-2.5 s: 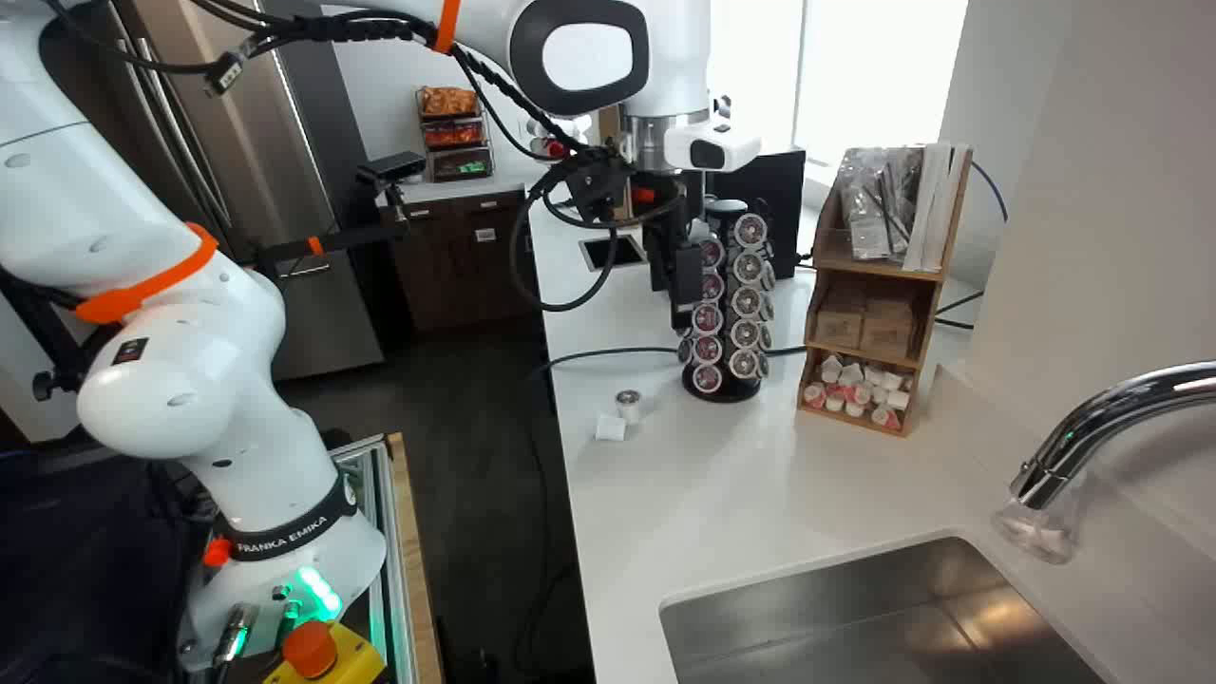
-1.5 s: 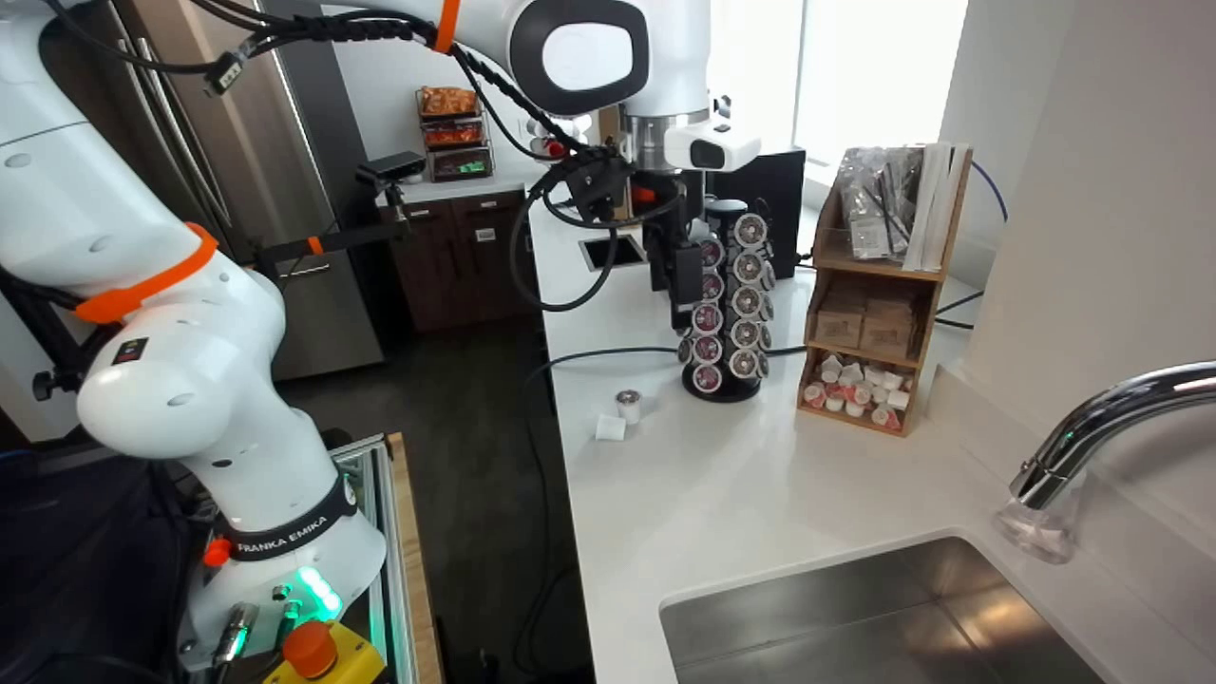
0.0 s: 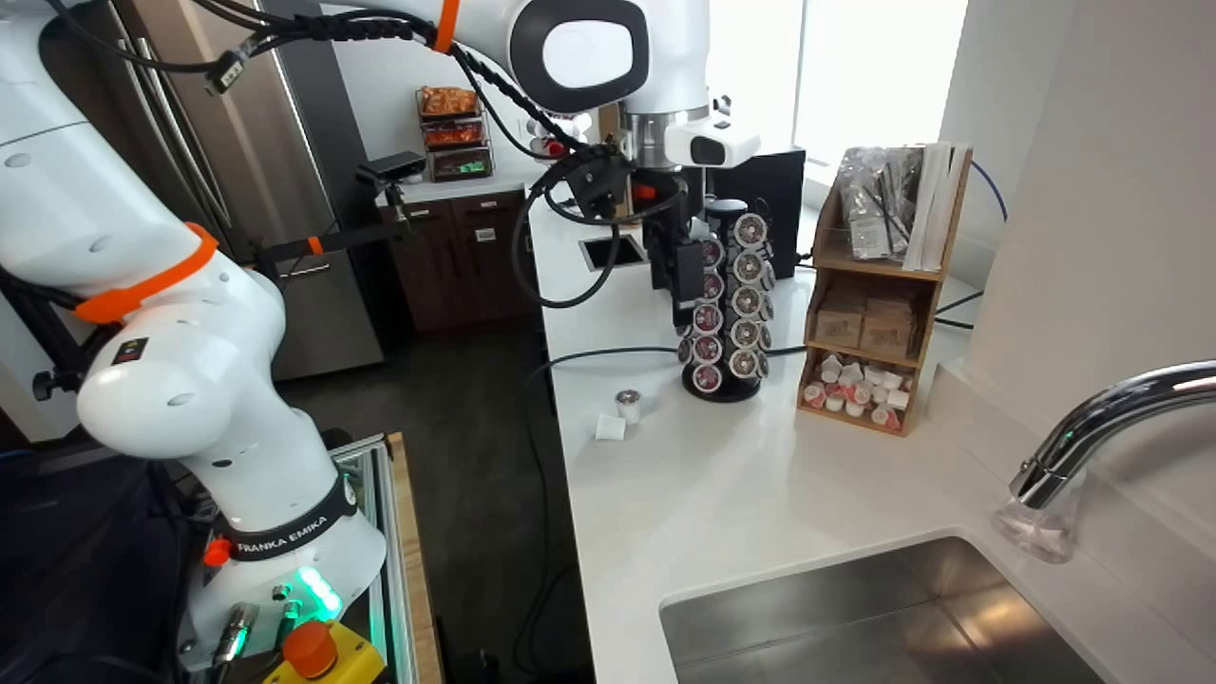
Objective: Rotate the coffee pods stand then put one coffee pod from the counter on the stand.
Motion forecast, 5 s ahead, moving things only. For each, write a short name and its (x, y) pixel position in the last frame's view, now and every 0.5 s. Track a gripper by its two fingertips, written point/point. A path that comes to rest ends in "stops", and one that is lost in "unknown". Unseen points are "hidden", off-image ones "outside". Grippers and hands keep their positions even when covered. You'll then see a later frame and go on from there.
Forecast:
gripper: (684, 324)/(662, 291) (707, 254)/(671, 234) (737, 203)/(683, 199) (742, 191)/(706, 193) (734, 189)/(732, 189) (733, 188)/(732, 188) (739, 186)/(738, 186) (741, 192)/(740, 192) (739, 194)/(739, 194) stops

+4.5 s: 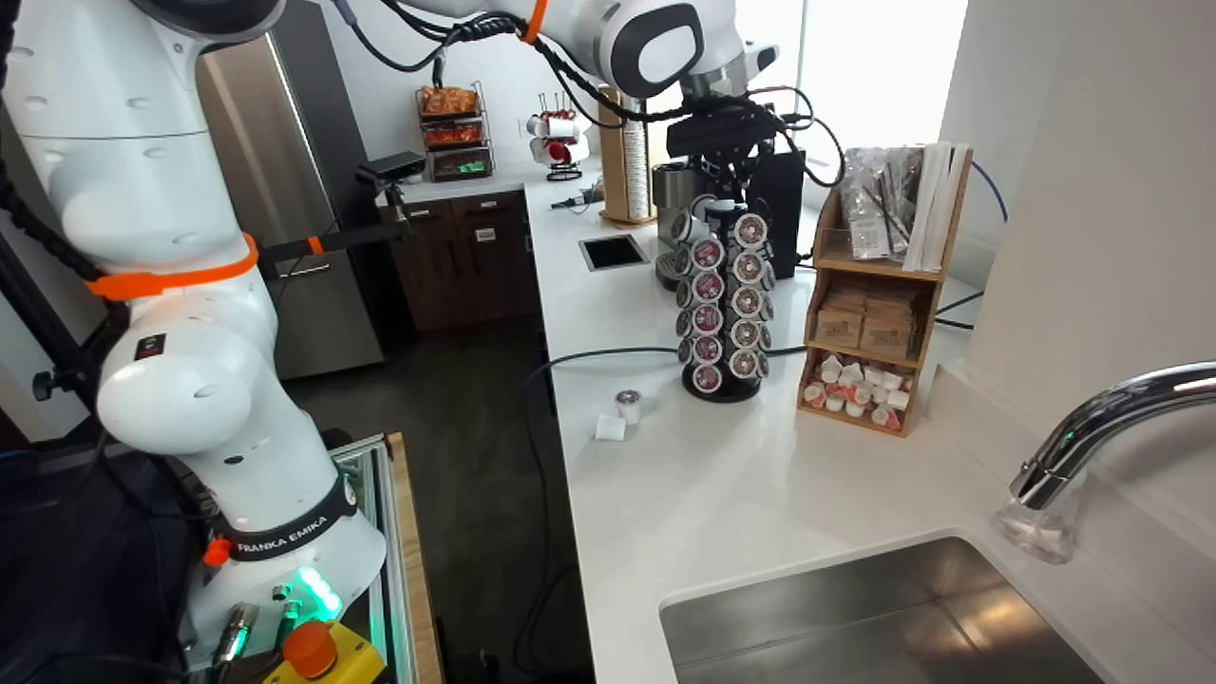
gripper: (741, 201)/(740, 201) (741, 202)/(741, 202) (741, 202)/(741, 202) (737, 203)/(736, 203) (731, 204)/(731, 204) (729, 203)/(728, 203) (727, 203)/(726, 203) (726, 203)/(725, 203) (725, 201)/(724, 201) (715, 155)/(683, 160) (644, 155)/(595, 153)

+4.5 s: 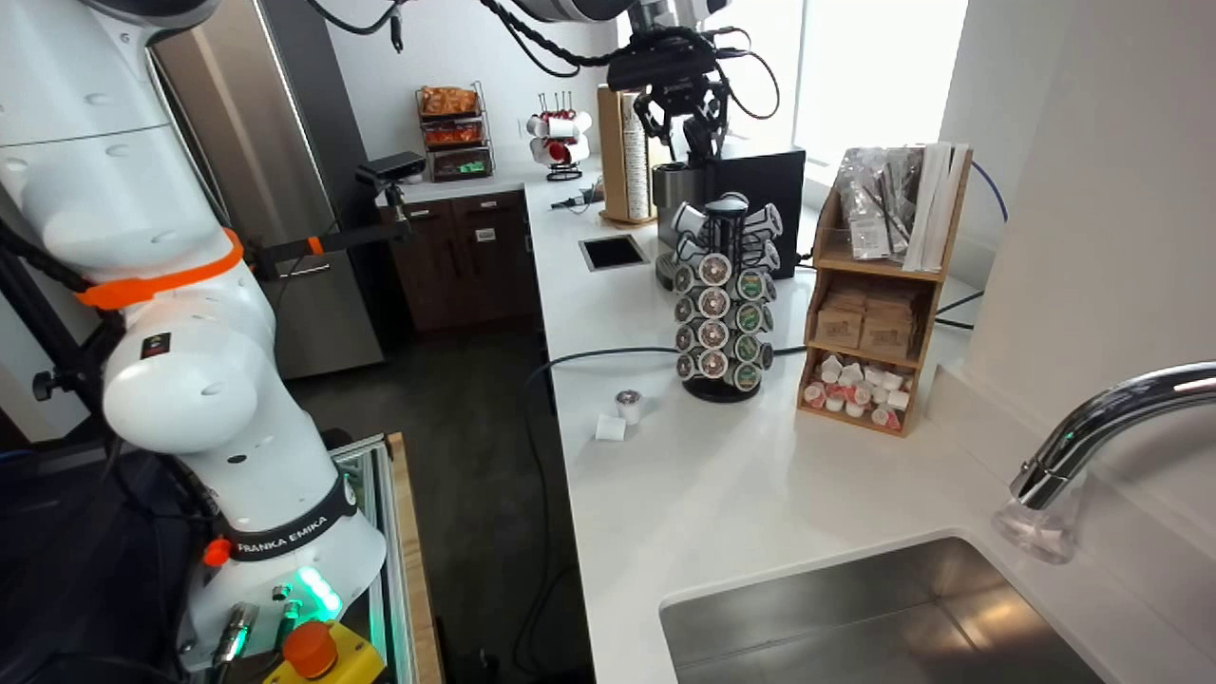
gripper: (712, 154)/(677, 159) (639, 157)/(591, 153) (583, 203)/(552, 193) (588, 277)/(559, 266) (596, 276)/(566, 264) (643, 327)/(612, 308) (640, 360)/(611, 338) (641, 357)/(612, 334) (635, 376)/(608, 351) (636, 396)/(611, 370) (644, 401)/(619, 376)

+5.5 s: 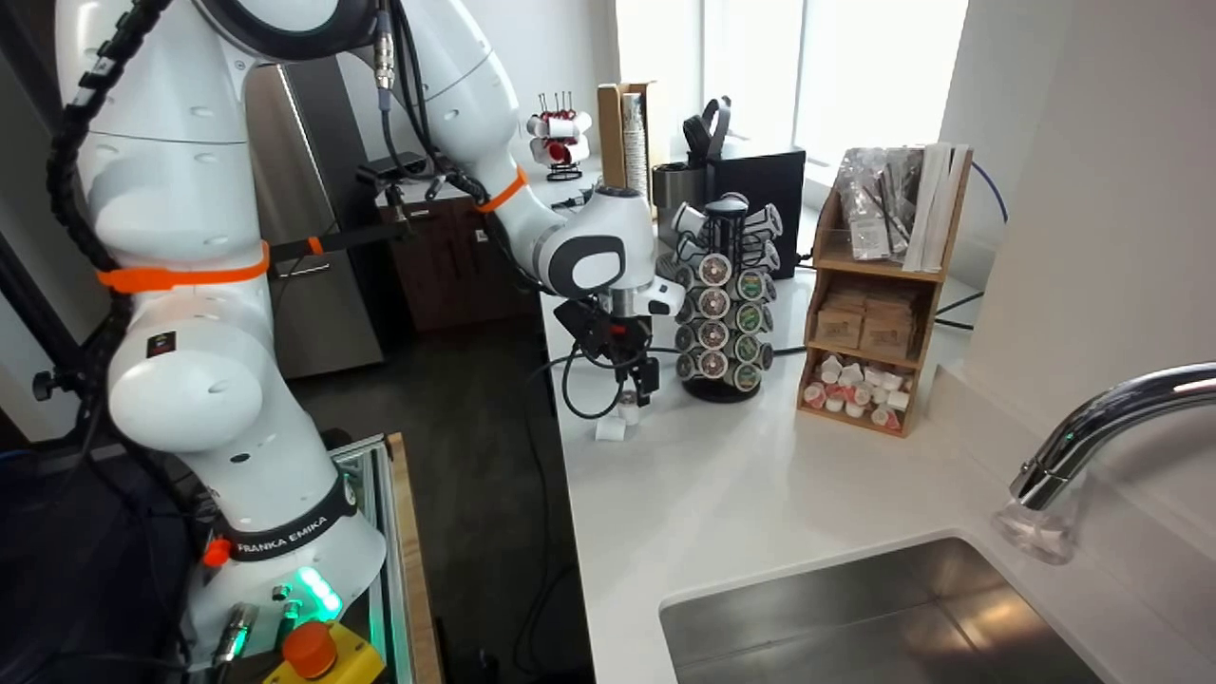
white coffee pod with brown lid: (629, 405) (629, 405) (630, 379) (632, 337) (621, 276) (621, 244) (629, 239) (644, 232) (651, 223) (658, 215) (663, 220)
gripper: (644, 404)/(622, 382) (638, 404)/(624, 390) (638, 399)/(625, 385) (642, 333)/(627, 324) (626, 266)/(611, 262) (626, 231)/(610, 233) (632, 222)/(614, 232) (644, 216)/(625, 229) (649, 214)/(630, 227) (657, 197)/(637, 212) (660, 205)/(639, 219)

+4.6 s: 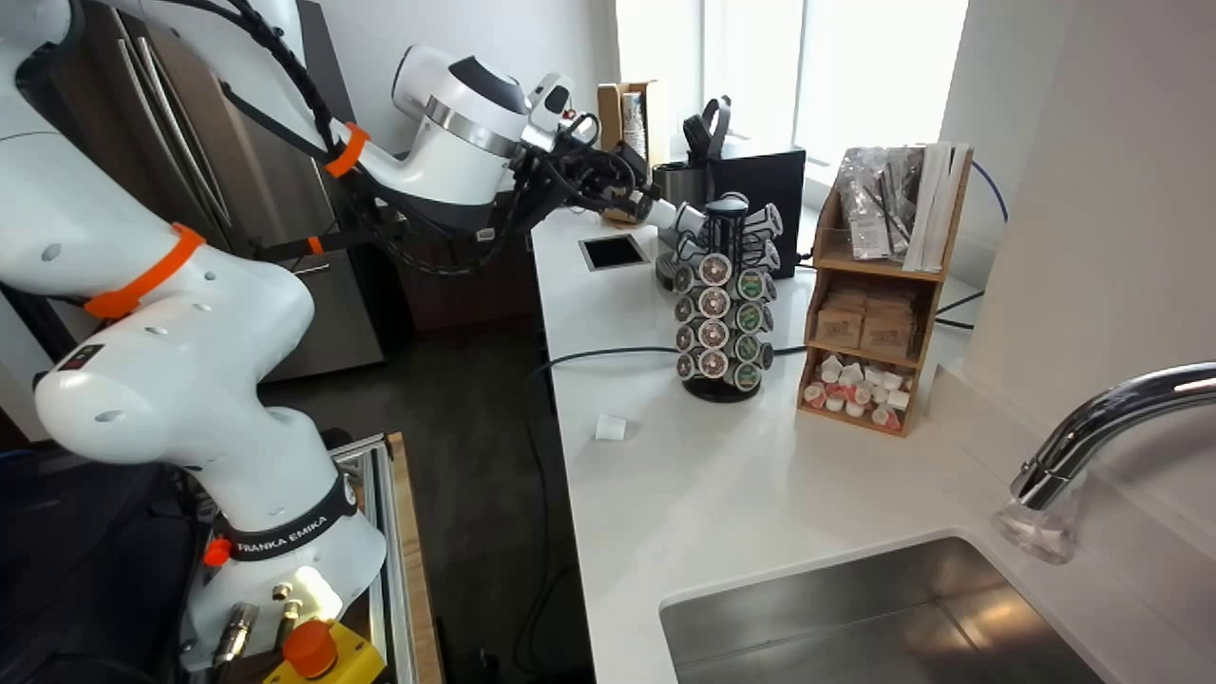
white coffee pod with brown lid: (659, 213) (663, 222) (667, 231) (672, 240) (677, 242) (681, 244) (687, 245) (692, 247) hidden hidden hidden
gripper: (657, 197)/(637, 212) (661, 205)/(639, 219) (667, 217)/(645, 232) (669, 225)/(647, 239) (676, 229)/(654, 244) (684, 234)/(661, 249) (691, 239)/(670, 255) (700, 237)/(671, 263) (690, 240)/(654, 268) (673, 264)/(634, 285) (635, 274)/(596, 284)

